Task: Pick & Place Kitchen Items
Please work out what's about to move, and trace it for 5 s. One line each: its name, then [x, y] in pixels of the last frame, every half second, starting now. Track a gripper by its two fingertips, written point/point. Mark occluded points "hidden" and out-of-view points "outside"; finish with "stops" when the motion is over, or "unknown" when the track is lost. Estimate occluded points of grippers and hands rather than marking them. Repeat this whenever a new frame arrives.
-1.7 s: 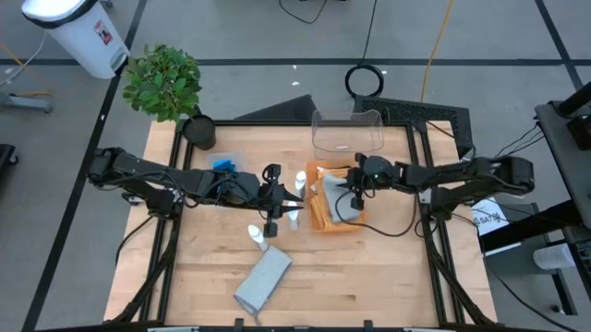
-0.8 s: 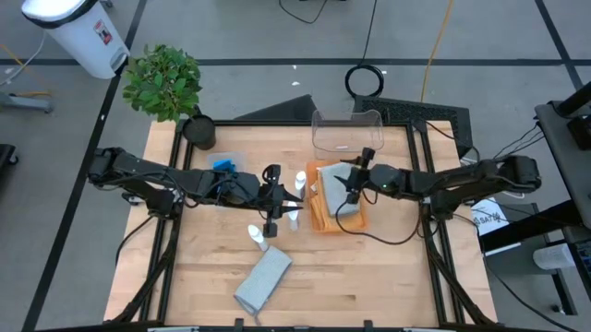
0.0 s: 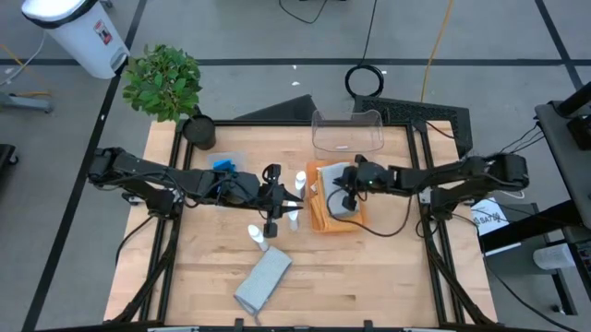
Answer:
robot's left gripper: [304, 201]/[303, 207] [304, 201]/[303, 207] [302, 202]/[302, 208] [267, 235]/[266, 241] [243, 228]/[243, 234] [238, 224]/[238, 229] [241, 212]/[243, 224] [252, 221]/[251, 238] [262, 231]/[258, 247] [263, 229]/[259, 246] [262, 237]/[258, 247]

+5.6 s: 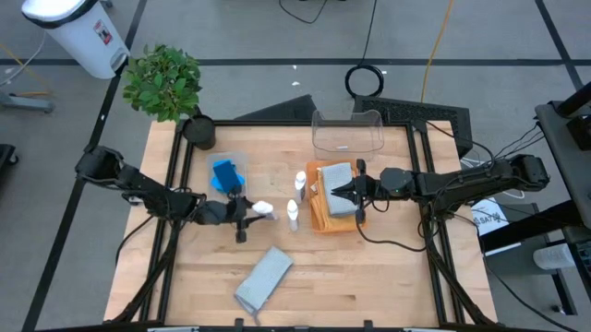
robot's left gripper: [265, 209]/[266, 217] [264, 197]/[268, 208] [264, 193]/[267, 208] [258, 200]/[258, 218] [271, 246]/[265, 262] [273, 269]/[272, 269] [265, 264]/[265, 264] [240, 260]/[240, 260] [275, 248]/[273, 257] [281, 244]/[275, 260] [277, 254]/[272, 264]

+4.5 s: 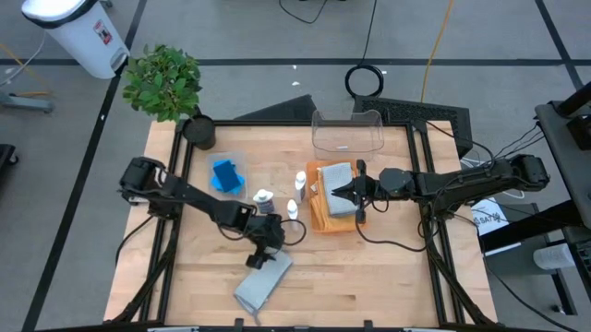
grey folded cloth: [263, 280] [264, 280] [266, 277] [287, 254] [300, 246] [309, 239] [309, 236] [308, 234] [311, 231] [313, 230] [321, 228]
robot's left gripper: [281, 244]/[275, 260] [277, 254]/[272, 264] [272, 260]/[271, 261] [284, 242]/[284, 243] [304, 237]/[304, 238] [310, 226]/[310, 227] [310, 220]/[310, 221] [309, 219]/[309, 220] [310, 219]/[310, 222] [312, 213]/[313, 216] [315, 212]/[315, 221]
robot's right gripper: [333, 191]/[333, 190] [333, 191]/[333, 190] [333, 191]/[333, 190] [333, 190]/[333, 189] [332, 189]/[332, 189] [332, 197]/[332, 183] [315, 223]/[315, 203] [312, 220]/[312, 209] [317, 218]/[317, 218] [328, 210]/[328, 210] [330, 214]/[330, 214]

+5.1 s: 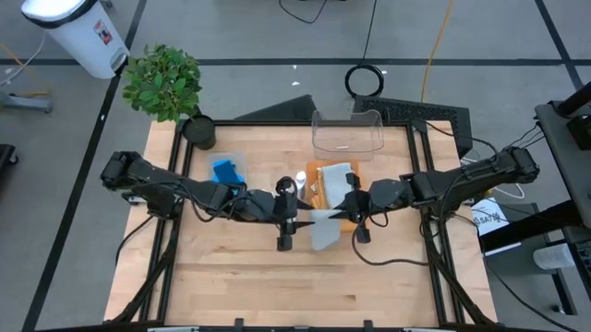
grey folded cloth: [324, 228] [334, 209] [342, 213] [340, 208] [339, 204] [338, 200] [336, 197] stops
robot's left gripper: [315, 209]/[315, 222] [296, 200]/[295, 222] [279, 188]/[280, 208] stops
robot's right gripper: [330, 213]/[330, 213] [341, 198]/[341, 198] [351, 200]/[351, 199] [345, 197]/[345, 197] [342, 182]/[342, 181] [342, 178]/[342, 178] [344, 175]/[344, 175] [341, 175]/[341, 175] [342, 175]/[343, 171] [339, 176]/[344, 162] [342, 177]/[347, 161]

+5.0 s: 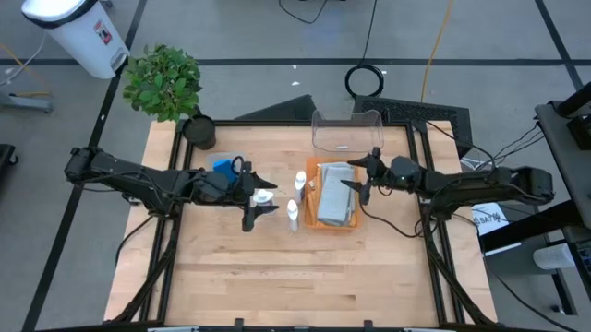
robot's right gripper: [342, 177]/[347, 161] [345, 171]/[349, 154] [365, 180]/[365, 161] [371, 188]/[371, 172] [374, 201]/[370, 188] [376, 200]/[372, 189] [377, 198]/[373, 188] [374, 199]/[371, 189] [374, 199]/[371, 189] [368, 199]/[366, 194] [351, 195]/[351, 195]

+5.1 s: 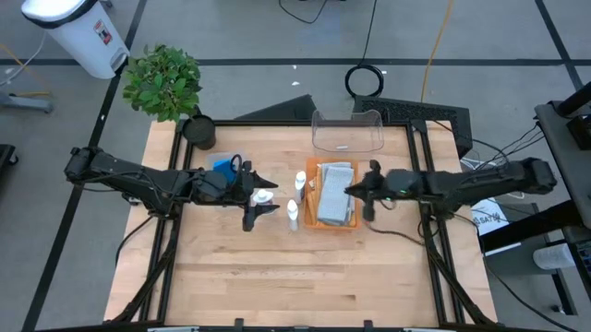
white bottle with blue label: [265, 202] [265, 202] [265, 202] [265, 202] [266, 203] [267, 197] [267, 191] [272, 181] [295, 161] [315, 160] [319, 160]
robot's left gripper: [279, 186]/[281, 206] [281, 183]/[283, 204] [281, 182]/[283, 202] [250, 178]/[255, 195] [255, 193]/[260, 208] [268, 196]/[272, 212] [269, 197]/[271, 202] [268, 177]/[270, 182] [292, 154]/[294, 158] [323, 158]/[324, 163] [324, 155]/[325, 160]
robot's right gripper: [346, 189]/[346, 189] [341, 178]/[341, 178] [341, 176]/[341, 176] [347, 181]/[347, 181] [347, 181]/[347, 181] [347, 181]/[347, 181] [347, 181]/[347, 181] [346, 181]/[346, 181] [344, 173]/[344, 173] [341, 177]/[343, 166] [326, 165]/[331, 146]

